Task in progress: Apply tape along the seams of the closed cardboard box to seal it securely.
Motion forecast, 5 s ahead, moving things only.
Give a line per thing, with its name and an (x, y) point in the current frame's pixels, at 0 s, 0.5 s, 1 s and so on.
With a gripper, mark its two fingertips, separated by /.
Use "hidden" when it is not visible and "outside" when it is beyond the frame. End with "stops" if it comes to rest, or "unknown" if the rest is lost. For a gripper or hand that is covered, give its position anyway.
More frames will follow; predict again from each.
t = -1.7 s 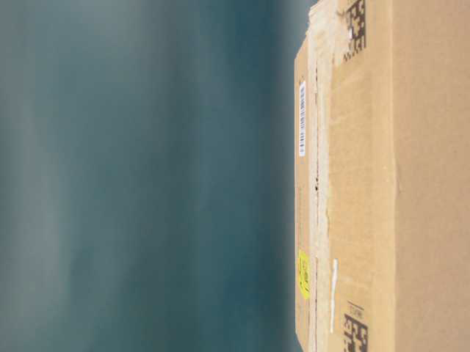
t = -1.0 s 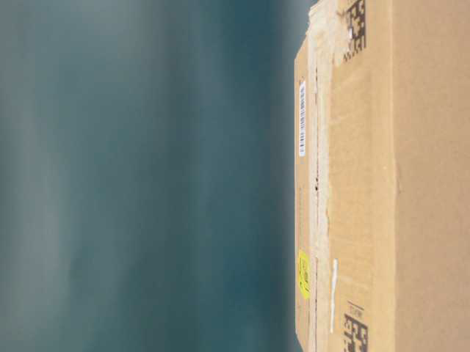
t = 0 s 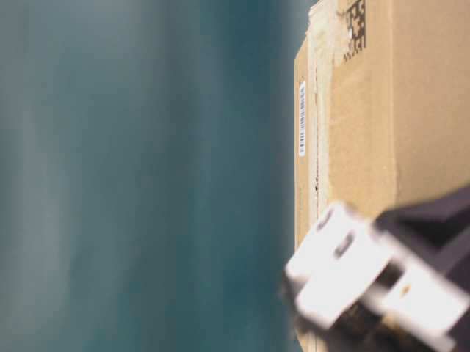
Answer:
strip of brown tape: hidden hidden hidden (252, 97) (281, 147) (317, 169) (315, 173) stops
robot's left gripper: outside outside outside (148, 149)/(157, 151) (220, 171)/(226, 174) (263, 194)/(269, 198) (277, 205)/(282, 209) (278, 207)/(283, 210) (281, 209)/(286, 212) (283, 209)/(288, 213) (285, 211)/(289, 215)
robot's right gripper: outside outside outside outside outside outside outside (127, 69)/(135, 83) (241, 194)/(235, 188) (298, 202)/(290, 195) (319, 200)/(310, 192)

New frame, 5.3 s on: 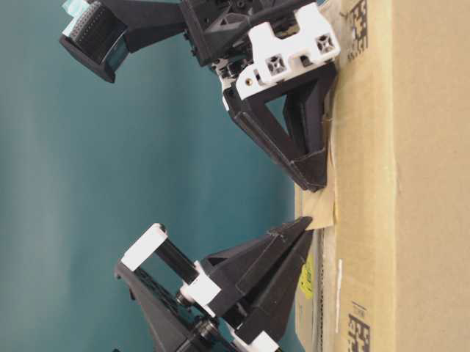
strip of brown tape: (319, 176) (320, 180) (322, 181) (323, 182) (323, 183) (322, 183) (324, 183) stops
robot's left gripper: (293, 218)/(298, 224) (260, 193)/(312, 239) (277, 195)/(321, 248) (284, 208)/(324, 263) (194, 183)/(251, 216) (203, 190)/(228, 202) (251, 184)/(254, 185) (313, 194)/(316, 194) (332, 242)/(335, 242) (308, 237)/(310, 238) (256, 167)/(259, 167)
robot's right gripper: (317, 201)/(309, 192) (320, 201)/(311, 192) (323, 200)/(313, 192) (324, 199)/(315, 191) (327, 187)/(317, 180) (246, 173)/(245, 170) (275, 201)/(274, 198) (308, 215)/(306, 212) (331, 179)/(329, 177) (309, 141)/(307, 140) (278, 187)/(276, 185)

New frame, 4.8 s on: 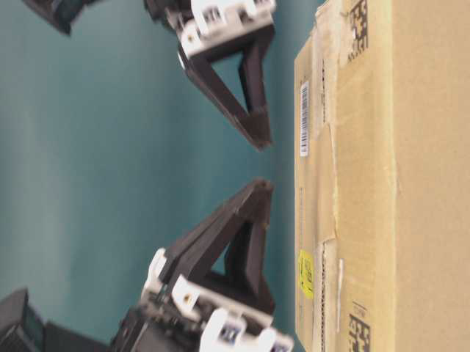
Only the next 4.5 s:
robot's left gripper: (231, 185)/(233, 185) (305, 164)/(308, 164) (342, 210)/(345, 210) (351, 224)/(354, 224) (306, 250)/(309, 252) outside outside outside stops
robot's right gripper: (261, 157)/(260, 156) (316, 225)/(313, 223) (339, 205)/(336, 203) (354, 147)/(351, 146) (277, 122)/(276, 123) (154, 12)/(156, 16) outside outside stops

